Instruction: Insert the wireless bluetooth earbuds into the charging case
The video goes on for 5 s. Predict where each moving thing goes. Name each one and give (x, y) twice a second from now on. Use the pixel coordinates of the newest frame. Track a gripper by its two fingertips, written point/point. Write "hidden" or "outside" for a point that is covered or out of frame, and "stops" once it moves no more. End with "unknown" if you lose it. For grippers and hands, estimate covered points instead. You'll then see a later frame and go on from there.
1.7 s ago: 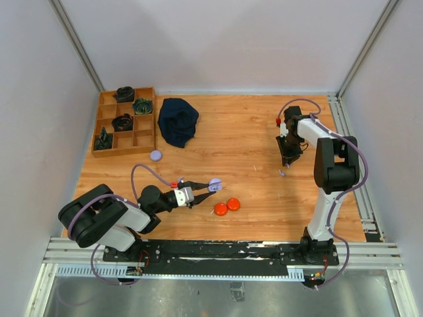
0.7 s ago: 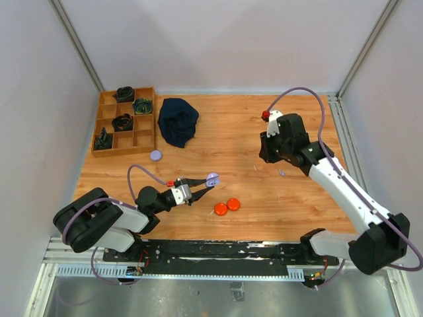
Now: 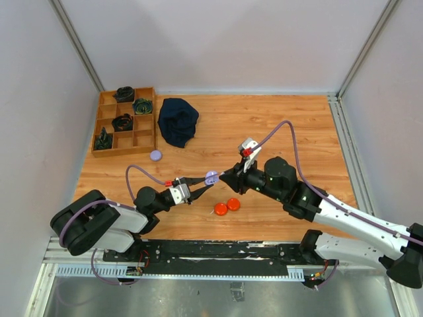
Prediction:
purple charging case: (211, 178) (213, 171) (214, 166) (215, 166) (215, 165) (216, 165) (215, 164) (212, 166) (209, 167) stops
purple earbud: (220, 174) (217, 171) (214, 168) (213, 168) (214, 169) (214, 169) (212, 168) (209, 170) (206, 171) stops
robot's left gripper: (211, 178)/(213, 184) (214, 175)/(216, 181) (216, 167)/(218, 173) (216, 167)/(218, 173) (216, 167)/(218, 173) (217, 166)/(220, 172) (215, 165)/(217, 171) (211, 165)/(214, 171) (207, 166)/(210, 172) stops
robot's right gripper: (220, 175)/(223, 172) (211, 175)/(214, 172) (213, 168)/(216, 165) (210, 170)/(213, 166) (211, 170)/(214, 166) (211, 175)/(221, 162) (231, 166)/(247, 148) (261, 162)/(280, 153) (271, 168)/(289, 165) (271, 169)/(285, 168) (268, 170)/(279, 169)

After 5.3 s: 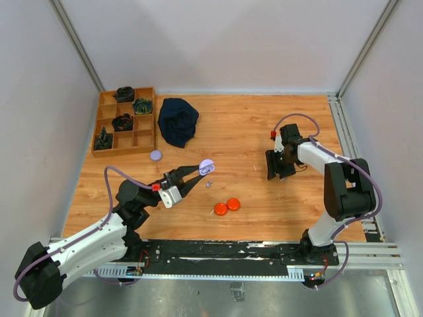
purple earbud: (283, 177) (283, 176) (283, 176) (283, 177) hidden hidden (243, 149) (221, 159) (213, 160) (212, 162) (211, 163)
robot's right gripper: (268, 178)/(279, 177) (276, 172)/(287, 171) (279, 175)/(287, 174) (281, 176)/(285, 175) (280, 166)/(283, 165) (263, 158)/(266, 156) (242, 150)/(245, 146) (218, 160)/(220, 156) (210, 162)/(213, 158) stops

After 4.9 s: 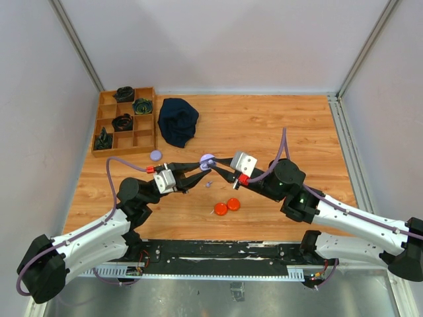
purple charging case: (208, 162) (207, 162) (207, 161) (208, 162) (212, 172) (212, 174) (215, 170) (224, 159) (228, 173) (238, 185) hidden
purple earbud: (206, 166) (205, 166) (205, 165) (206, 166) (210, 175) hidden hidden hidden hidden hidden hidden
purple earbud: (211, 162) (210, 163) (210, 164) (212, 165) (215, 174) hidden hidden hidden hidden hidden hidden
robot's left gripper: (208, 163)/(211, 169) (208, 163)/(211, 169) (208, 163)/(210, 168) (208, 163)/(211, 169) (212, 171)/(214, 178) (213, 173)/(215, 179) (215, 167)/(216, 173) (223, 160)/(226, 163) (226, 179)/(229, 179) (240, 193)/(243, 193) (243, 200)/(251, 201)
robot's right gripper: (208, 164)/(210, 159) (208, 167)/(211, 160) (210, 171)/(214, 161) (214, 180)/(223, 158) (212, 193)/(215, 160) (214, 200)/(213, 168) (222, 195)/(225, 163) (228, 190)/(242, 165) (236, 192)/(255, 171) (238, 192)/(257, 173) (239, 191)/(259, 173)

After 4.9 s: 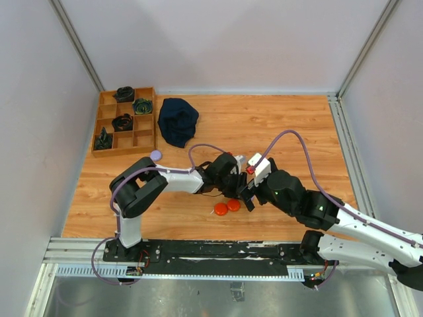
purple charging case: (156, 155) (156, 155) (156, 155) hidden hidden hidden (158, 156) (164, 160) (183, 165) (198, 167) (203, 168)
robot's left gripper: (243, 199)/(250, 201) (239, 198)/(250, 201) (214, 181)/(234, 183) (171, 164)/(192, 160) (149, 162)/(169, 156) (148, 159)/(164, 153) (151, 156)/(161, 151) (156, 161)/(166, 155) (179, 164)/(187, 157) (196, 166)/(201, 158) (200, 168)/(205, 159)
robot's right gripper: (239, 192)/(258, 173) (242, 189)/(263, 171) (243, 188)/(264, 170) (243, 188)/(264, 170) (242, 188)/(262, 170) (242, 188)/(262, 170) (239, 191)/(257, 172) (227, 194)/(245, 175) (213, 191)/(230, 172) (203, 185)/(219, 168) (201, 180)/(214, 169)

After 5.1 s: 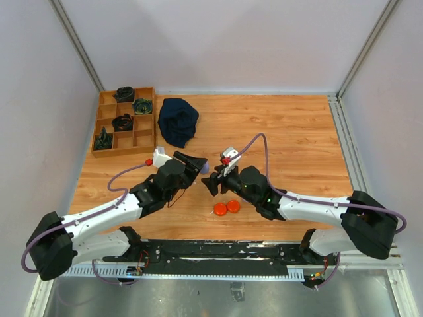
purple charging case: (204, 168) (205, 168) (207, 167) (208, 166) (208, 166) (208, 165) (212, 158) (224, 156) (230, 166) (232, 172) (231, 175)
robot's left gripper: (200, 168)/(205, 159) (202, 168)/(208, 160) (203, 168)/(208, 160) (203, 168)/(209, 160) (202, 165)/(208, 158) (202, 165)/(208, 157) (197, 166)/(206, 155) (190, 160)/(206, 161) (201, 152)/(217, 170) (220, 159)/(227, 182) (224, 164)/(229, 182)
robot's right gripper: (202, 178)/(214, 168) (203, 173)/(214, 165) (204, 172)/(212, 165) (202, 170)/(212, 163) (202, 170)/(211, 164) (203, 170)/(209, 166) (209, 163)/(212, 160) (221, 161)/(224, 158) (230, 171)/(232, 166) (231, 180)/(231, 174) (230, 181)/(230, 175)

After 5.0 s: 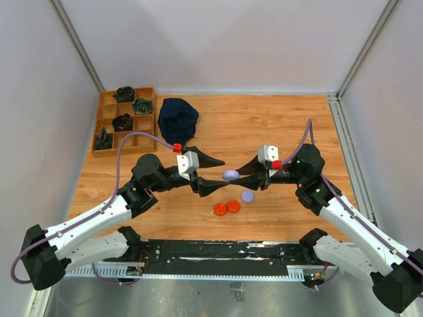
purple charging case: (231, 175) (229, 168) (233, 174) (233, 173) (233, 171) (233, 170) (236, 171) (239, 171) (241, 172) stops
robot's left gripper: (225, 164)/(229, 182) (225, 160)/(228, 178) (227, 161)/(229, 179) (228, 164)/(231, 180) (229, 162)/(231, 175) (225, 157)/(229, 172) (221, 150)/(227, 169) (202, 149)/(217, 161) (194, 171)/(211, 175) (204, 172)/(221, 174) (210, 178)/(226, 181)
robot's right gripper: (230, 181)/(230, 175) (228, 173)/(228, 167) (233, 178)/(233, 171) (232, 177)/(232, 171) (231, 176)/(232, 170) (231, 176)/(231, 170) (231, 178)/(231, 172) (236, 177)/(237, 171) (241, 179)/(242, 173) stops

